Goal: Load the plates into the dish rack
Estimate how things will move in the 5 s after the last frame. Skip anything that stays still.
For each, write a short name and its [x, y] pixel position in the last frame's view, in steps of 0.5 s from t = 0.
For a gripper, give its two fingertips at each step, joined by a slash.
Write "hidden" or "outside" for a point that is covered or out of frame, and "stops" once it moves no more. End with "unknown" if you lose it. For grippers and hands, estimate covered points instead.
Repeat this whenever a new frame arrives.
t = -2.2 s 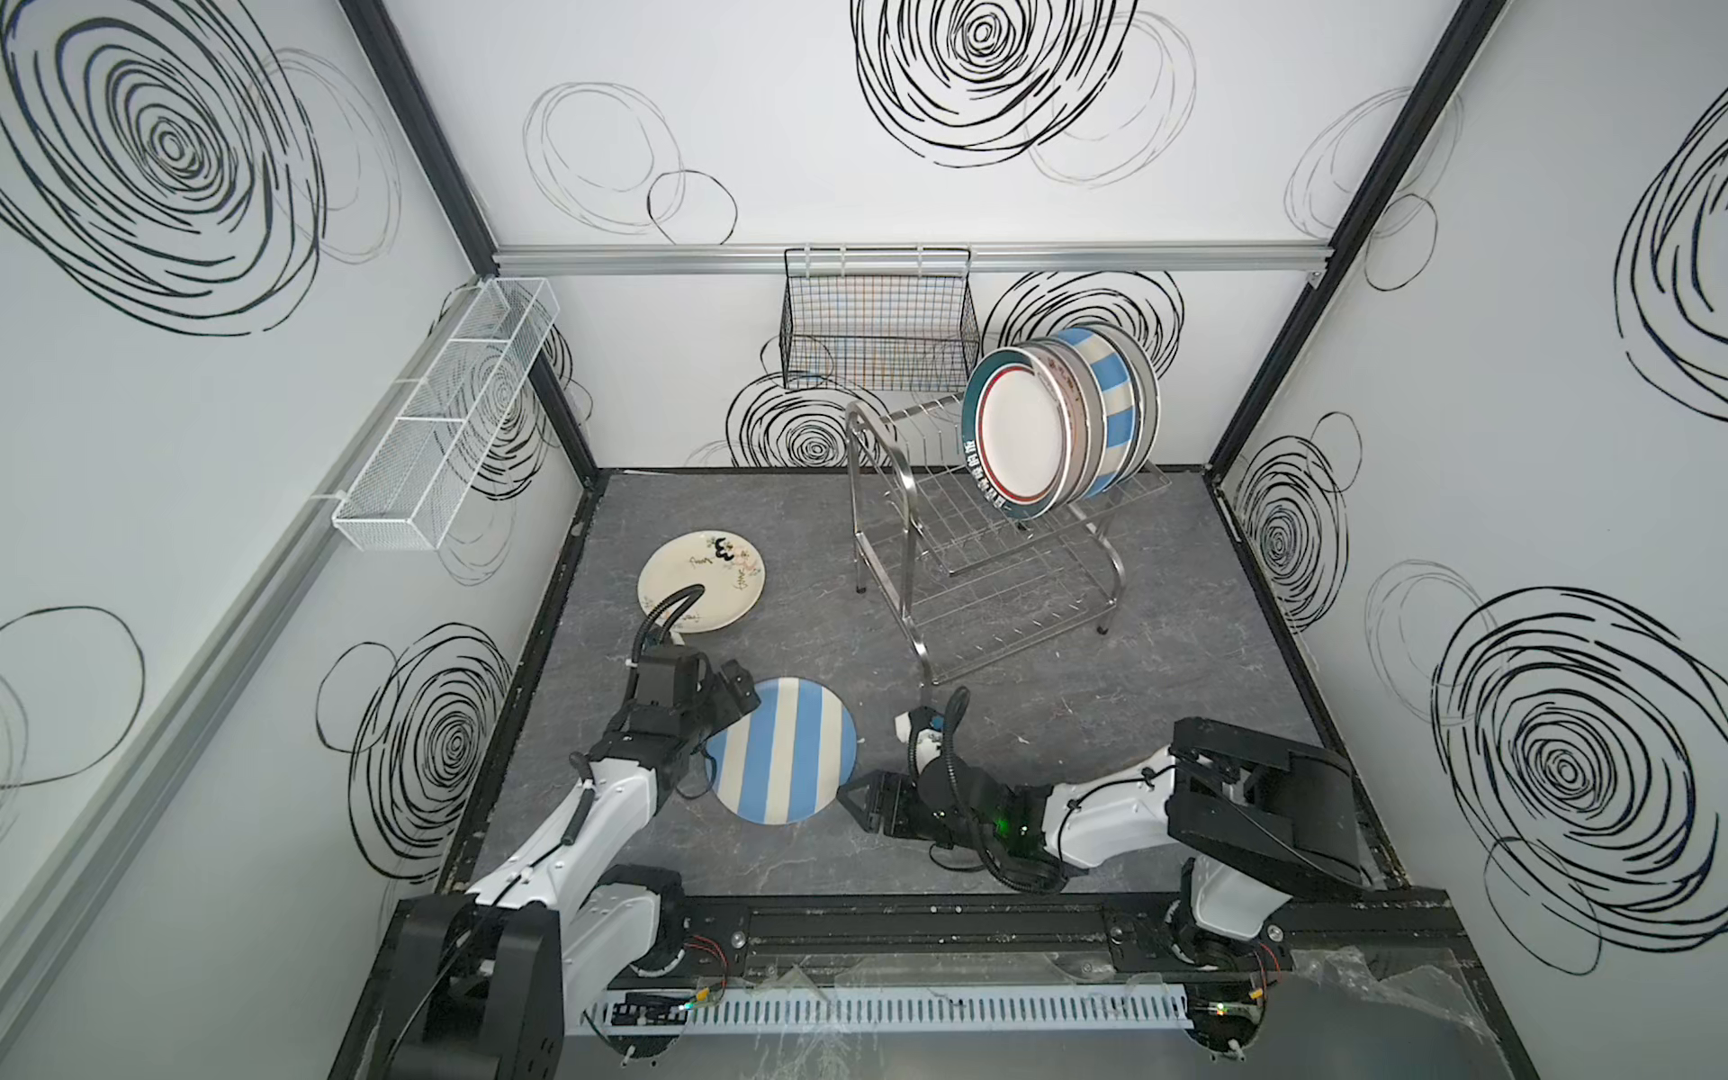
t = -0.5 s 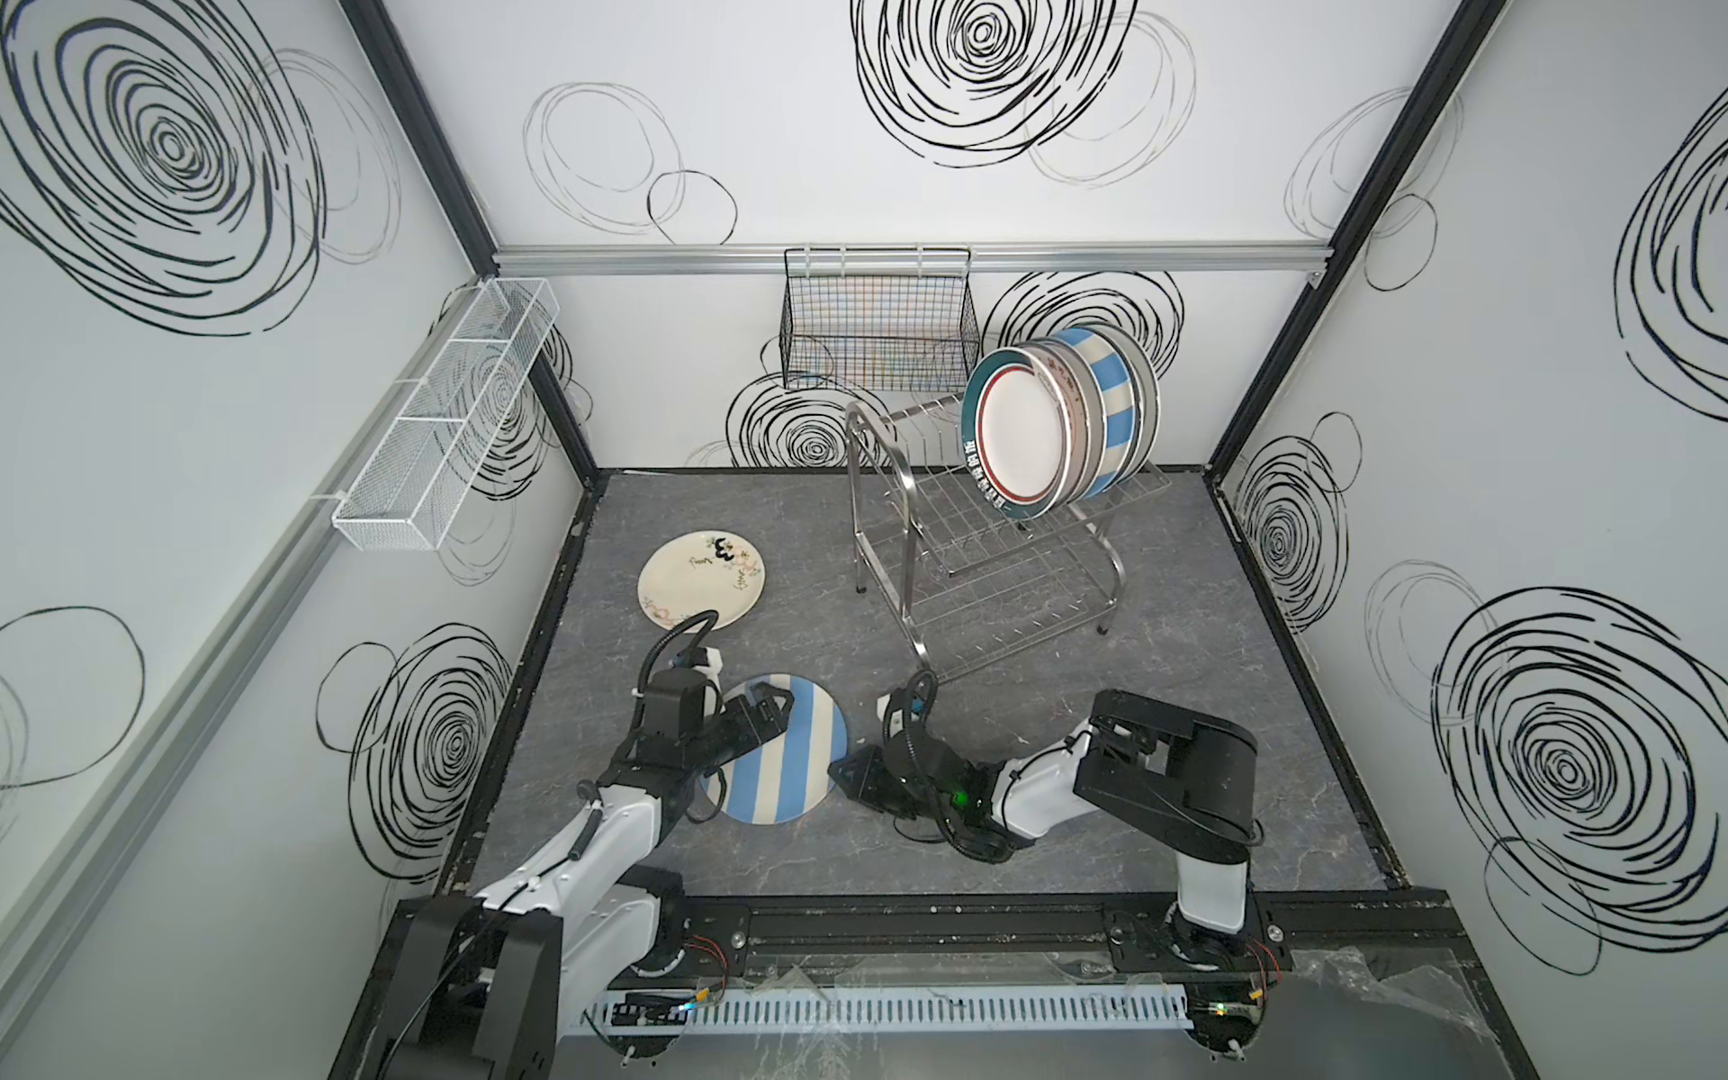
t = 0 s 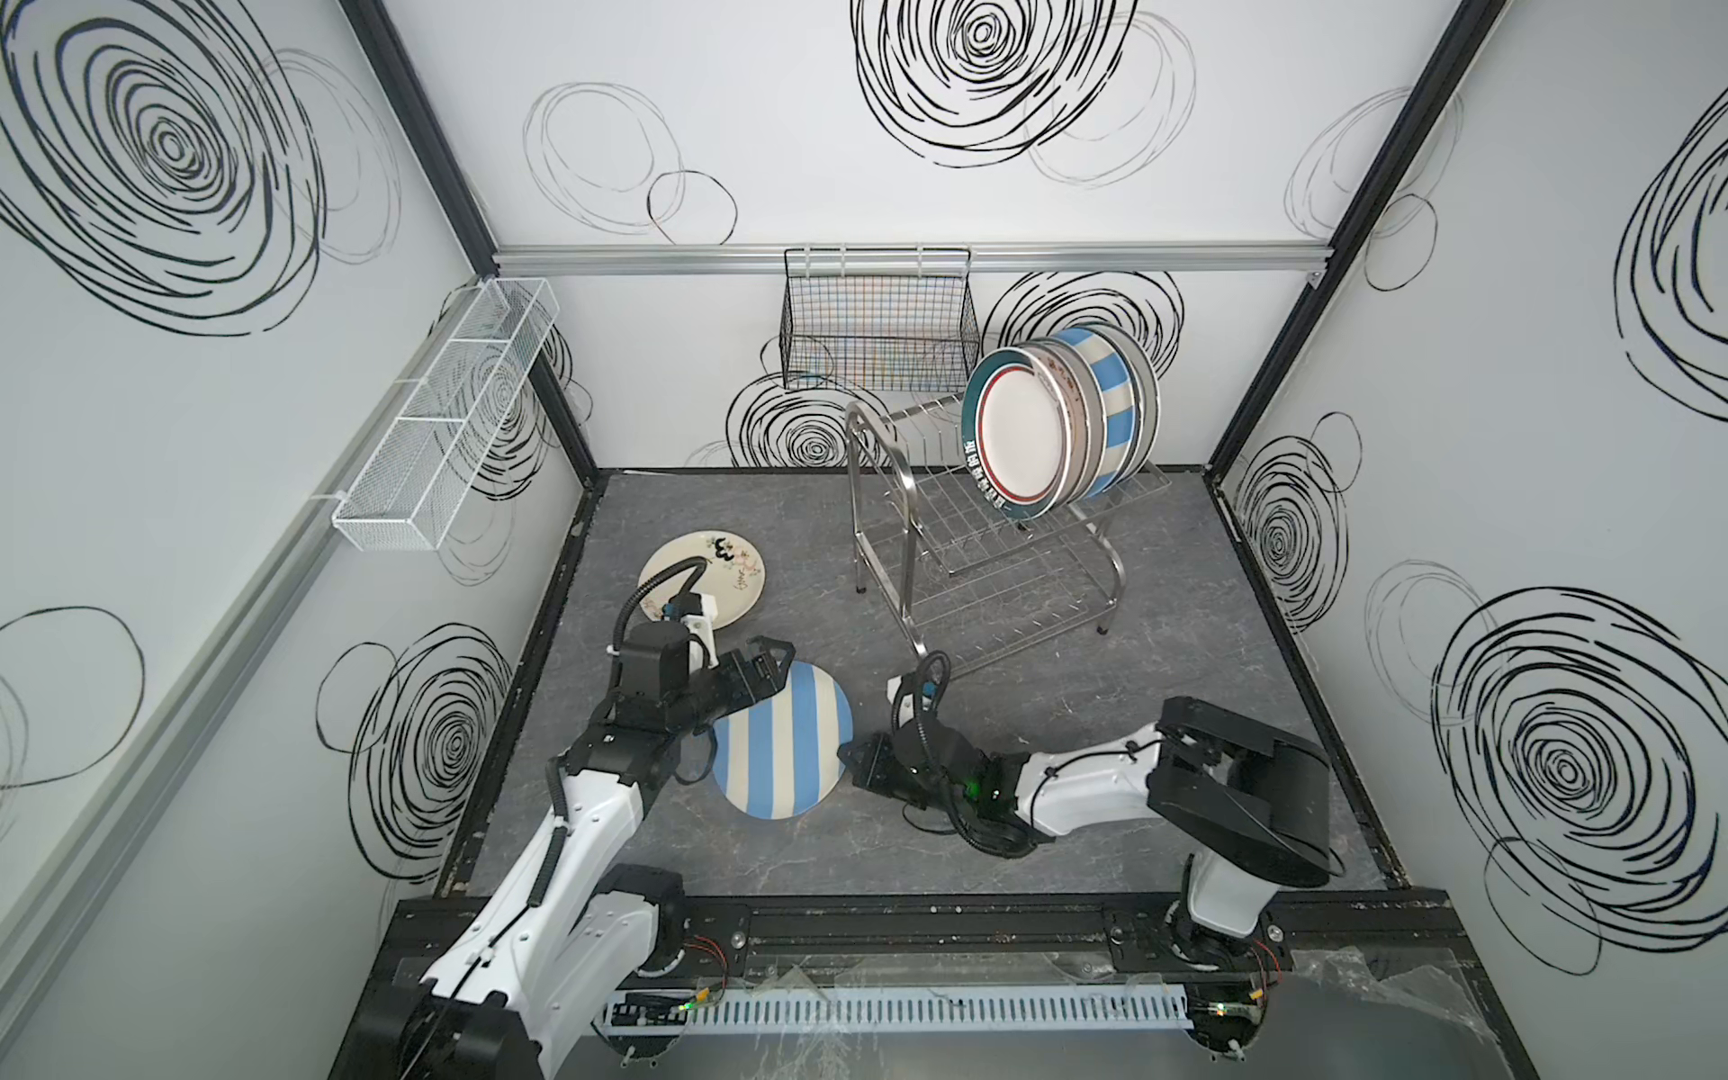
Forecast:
blue and white striped plate: [783, 740] [846, 724] [912, 694] [975, 640] [1061, 486] [1031, 400] [993, 403] [984, 413] [975, 424] [981, 432] [992, 440]
robot's left gripper: [748, 666]/[793, 648] [729, 637]/[778, 621] [731, 631]/[781, 616] [730, 638]/[781, 625] stops
robot's right gripper: [842, 750]/[843, 750] [897, 748]/[898, 748] [1000, 722]/[1002, 722] [1055, 659]/[1058, 658] [1132, 532]/[1135, 532] [1083, 441]/[1087, 441] [1038, 424]/[1041, 424] [1036, 431]/[1039, 430] [1029, 446]/[1032, 446] [1032, 452]/[1043, 450] [1020, 438]/[1071, 433]

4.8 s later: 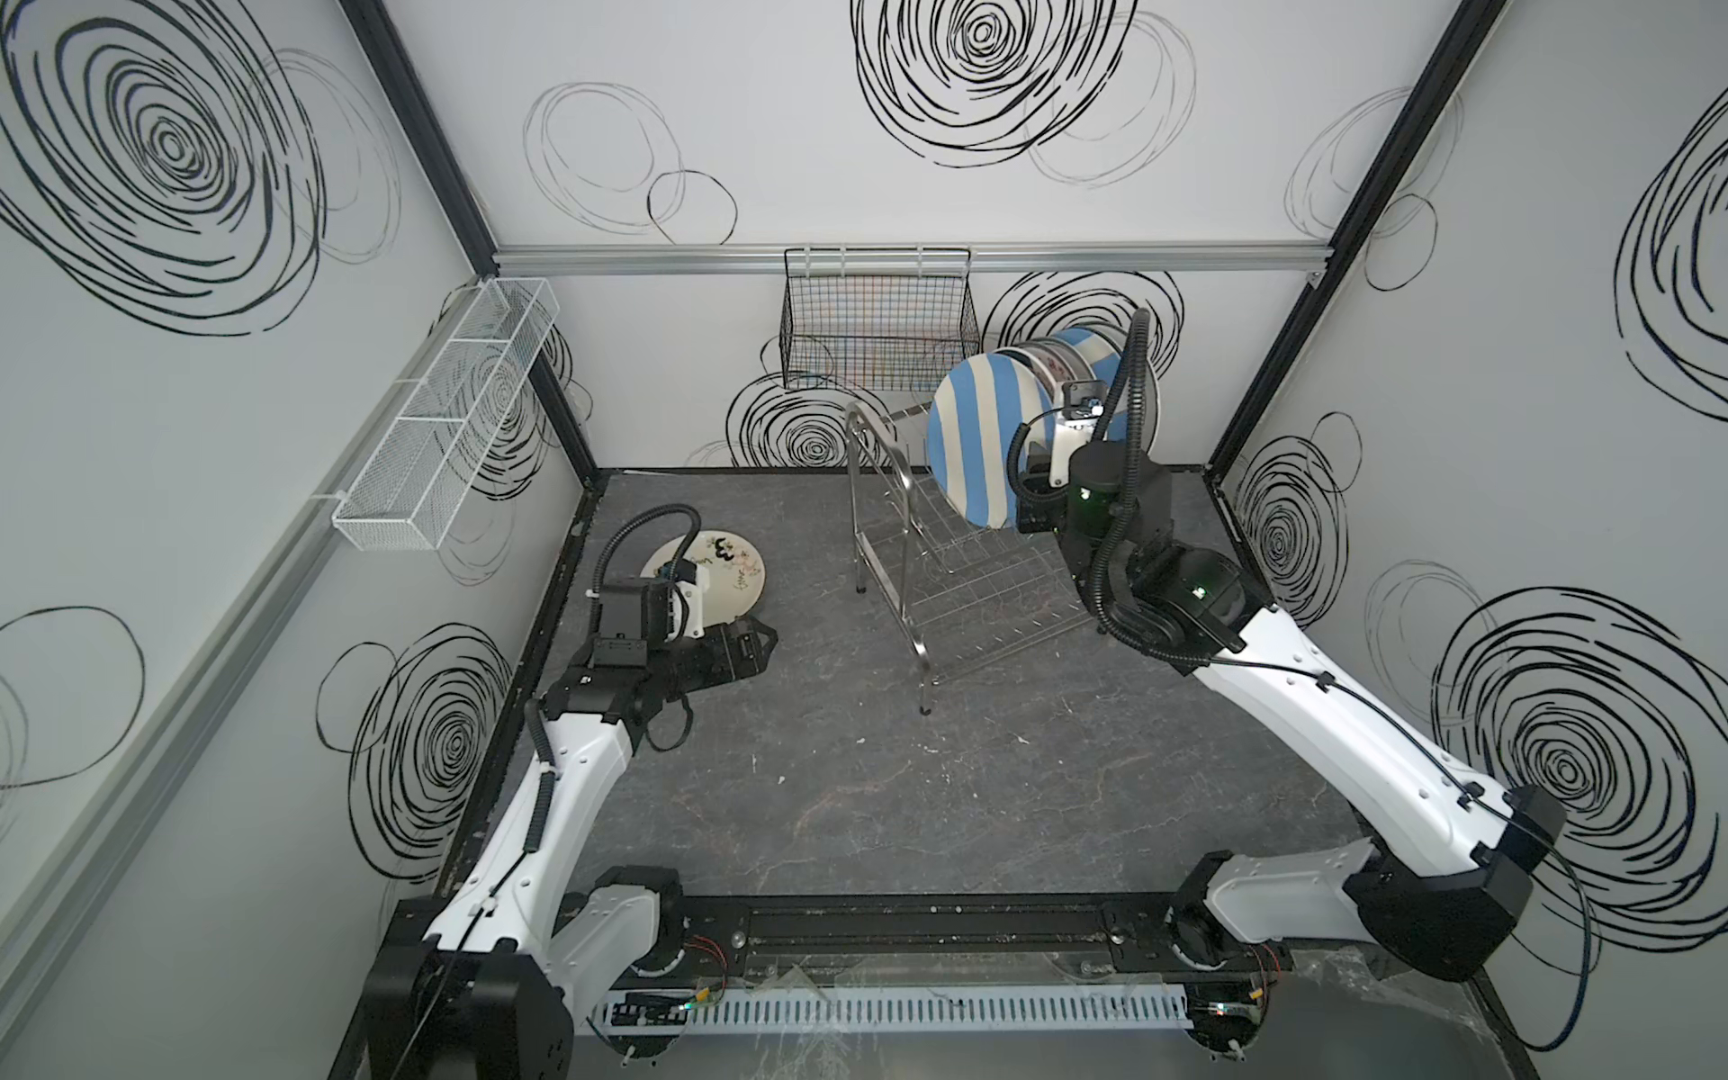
cream floral plate: [702, 580] [702, 580] [702, 580] [702, 580] [702, 581] [705, 583] [717, 618] [745, 674] [777, 735] stops
robot's left gripper: [722, 647]/[774, 634] [708, 608]/[763, 593] [694, 592]/[752, 577] [728, 597]/[782, 583] [721, 598]/[773, 582] [728, 611]/[777, 591] [744, 651]/[793, 631] [772, 721]/[822, 703] [807, 780]/[857, 768] [762, 685]/[810, 667] [746, 679]/[791, 661]
robot's right gripper: [1031, 447]/[1064, 444] [1001, 445]/[1070, 432] [1015, 651]/[1060, 623] [956, 754]/[997, 720] [954, 757]/[997, 725] [950, 754]/[993, 723] [945, 758]/[986, 727] [941, 755]/[983, 726] [903, 778]/[945, 766] [844, 811]/[886, 811] [821, 769]/[857, 777]

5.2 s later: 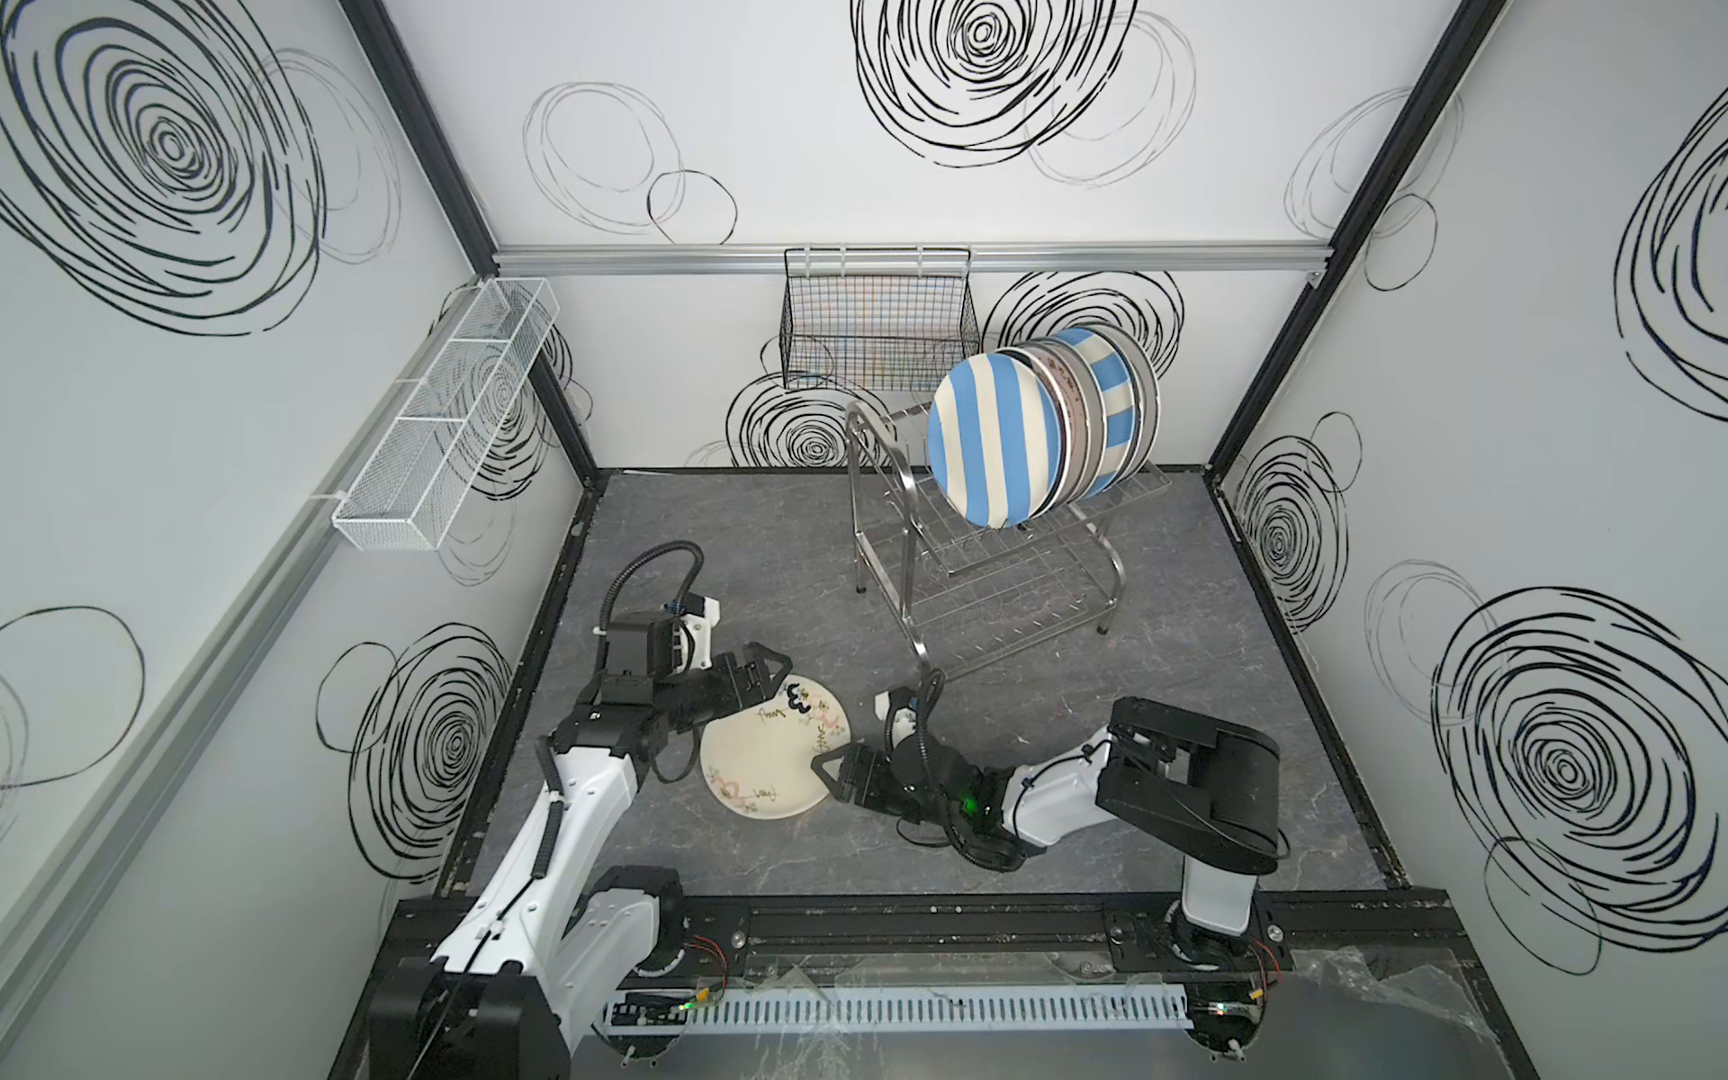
cream floral plate: [775, 745] [767, 742] [773, 740] [800, 710] [826, 636] [833, 484] [890, 405] [979, 362] [962, 390] [947, 406] [940, 413]
robot's left gripper: [745, 679]/[789, 661] [742, 677]/[785, 661] [740, 672]/[783, 657] [731, 652]/[772, 636] [702, 618]/[746, 600] [699, 632]/[745, 613] [700, 625]/[746, 607] [715, 625]/[759, 611] [728, 636]/[771, 622] stops
robot's right gripper: [815, 762]/[848, 772] [812, 758]/[825, 766] [822, 757]/[824, 758] [861, 727]/[865, 727] [902, 639]/[906, 637] [910, 499]/[915, 498] [975, 412]/[981, 411] [1050, 383]/[1056, 383] [1013, 403]/[1019, 402] [1001, 414]/[1006, 414] [992, 421]/[996, 421]

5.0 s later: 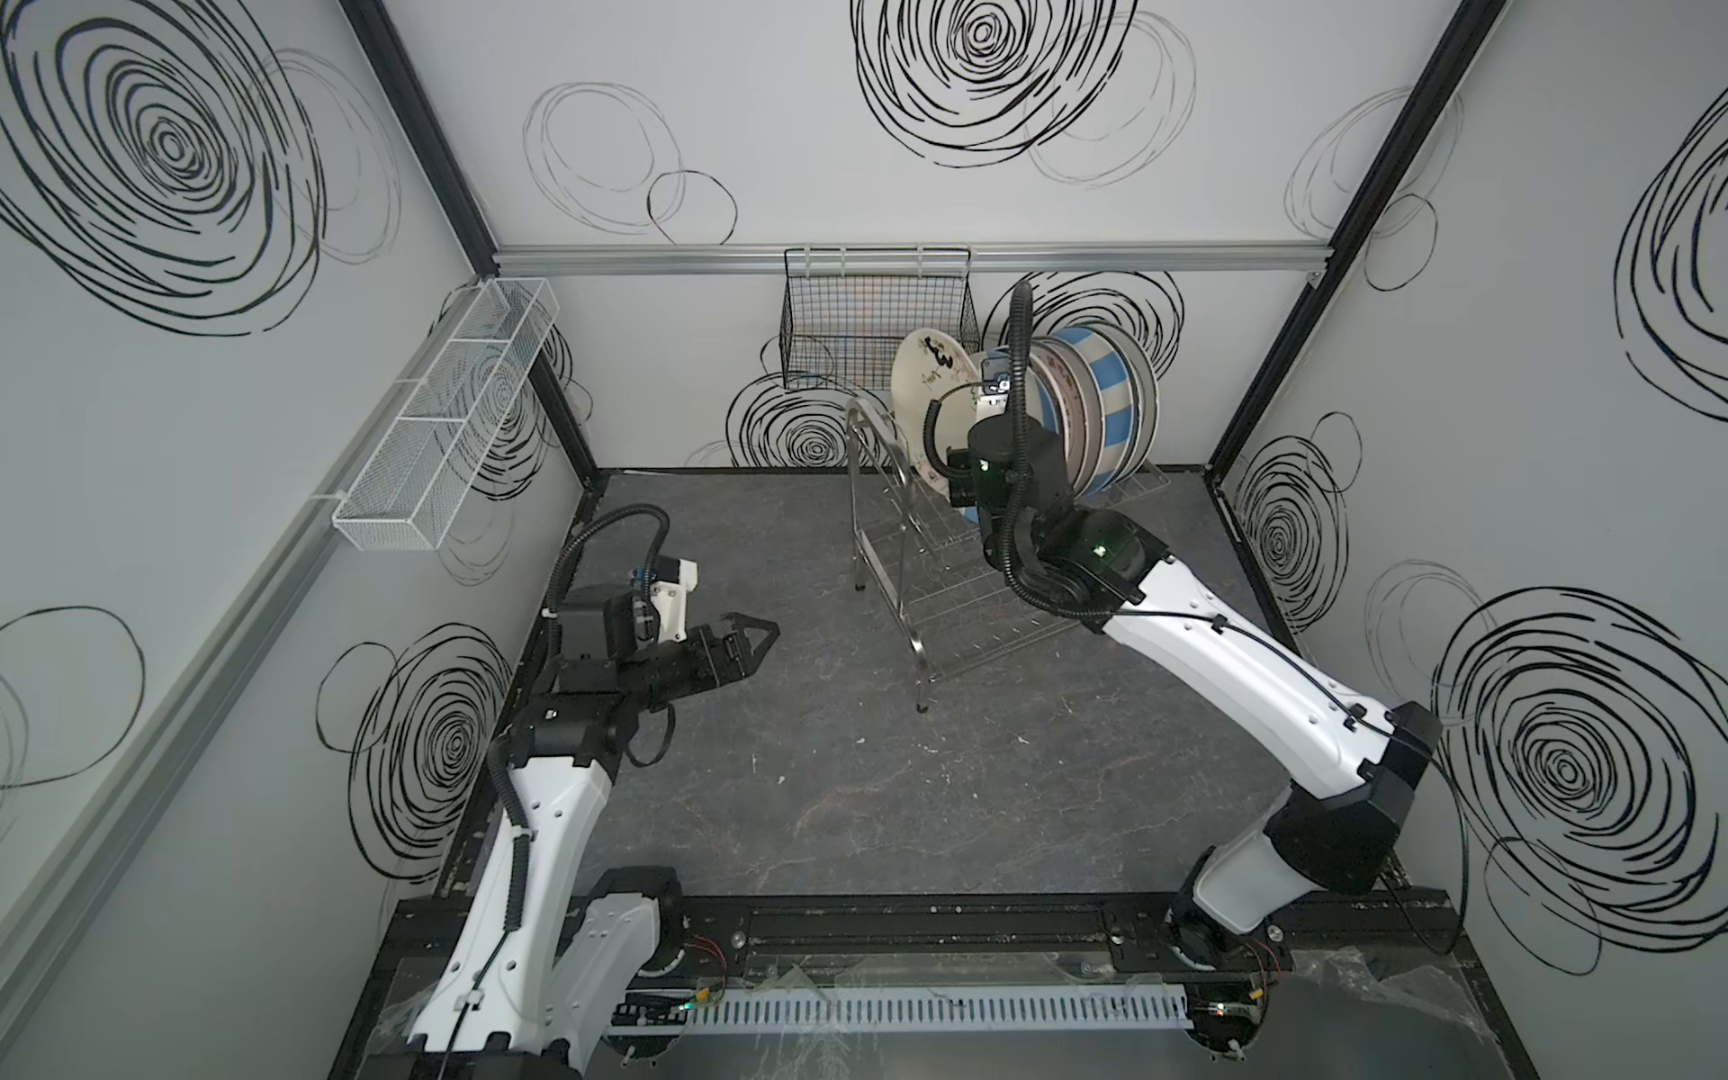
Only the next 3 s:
cream floral plate: [940, 413] [949, 435] [959, 451] stops
robot's left gripper: [731, 642]/[775, 630] [732, 649]/[775, 637] [728, 647]/[772, 635] [671, 610]/[729, 595] [622, 649]/[687, 623] [631, 643]/[694, 624] [666, 616]/[730, 612]
robot's right gripper: [992, 421]/[996, 421] [1002, 447]/[1006, 447] [1003, 444]/[1035, 442] [1064, 453]/[1136, 448] [1127, 580]/[1197, 593] [1144, 645]/[1209, 663] [1132, 620]/[1201, 633]

